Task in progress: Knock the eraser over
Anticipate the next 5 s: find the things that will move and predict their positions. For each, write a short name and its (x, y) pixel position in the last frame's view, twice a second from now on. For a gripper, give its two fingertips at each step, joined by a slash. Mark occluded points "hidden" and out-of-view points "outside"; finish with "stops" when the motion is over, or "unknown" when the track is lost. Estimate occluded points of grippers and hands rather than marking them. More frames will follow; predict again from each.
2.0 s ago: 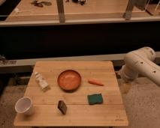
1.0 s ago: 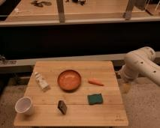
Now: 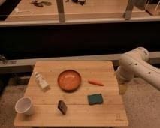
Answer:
robot's right gripper: (121, 92)/(116, 74) (120, 93)/(114, 75) (119, 94)/(113, 76) (118, 95)/(110, 77) (115, 96)/(107, 78) (112, 97)/(102, 79) (107, 98)/(97, 79) (101, 99)/(91, 81) (96, 101)/(85, 83) (91, 102)/(80, 84) (87, 102)/(77, 87)

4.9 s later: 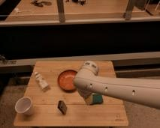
dark grey eraser: (62, 107) (62, 107) (62, 107) (62, 107) (62, 107) (62, 107) (62, 107) (61, 107) (54, 107) stops
robot's right gripper: (88, 101)/(77, 87) (84, 101)/(76, 90) (78, 100)/(74, 95) (74, 100)/(71, 97) (71, 101)/(68, 98) (68, 101)/(65, 98) (66, 101)/(64, 99) (63, 100)/(62, 99) (60, 100)/(59, 99) (58, 99)/(56, 98) (58, 99)/(56, 97)

